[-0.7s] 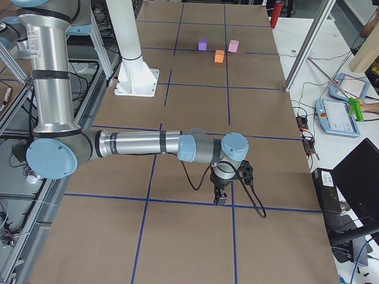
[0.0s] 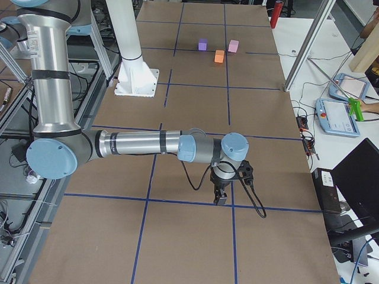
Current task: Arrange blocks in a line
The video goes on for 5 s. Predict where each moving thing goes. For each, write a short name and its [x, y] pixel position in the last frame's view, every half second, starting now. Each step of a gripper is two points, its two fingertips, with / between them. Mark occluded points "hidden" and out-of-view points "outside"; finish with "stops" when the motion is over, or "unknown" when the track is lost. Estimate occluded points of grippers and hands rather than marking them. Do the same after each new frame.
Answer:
orange block: [219, 56] [219, 56] [219, 56] [219, 56] [219, 56] [219, 56] [219, 56] [220, 54] [221, 52] [222, 48] [220, 34]
right gripper: outside [230, 15]/[230, 11] [228, 24]/[228, 20] [225, 37]/[225, 33] [222, 51]/[222, 45] [220, 56]/[221, 51] [220, 58]/[220, 53] [221, 57]/[221, 52] [222, 55]/[223, 50] [223, 51]/[224, 46] [221, 37]/[221, 32]

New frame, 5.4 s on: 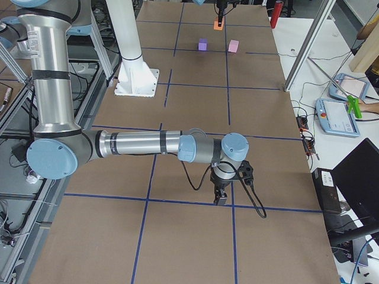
orange block: [219, 24] [219, 33] [219, 41] [218, 43] stops
right gripper: [219, 27]/[220, 22] [220, 35]/[220, 31] [220, 43]/[221, 39] [219, 45]/[220, 40] [219, 46]/[220, 41] [221, 43]/[222, 38] [224, 39]/[224, 34] outside outside outside outside

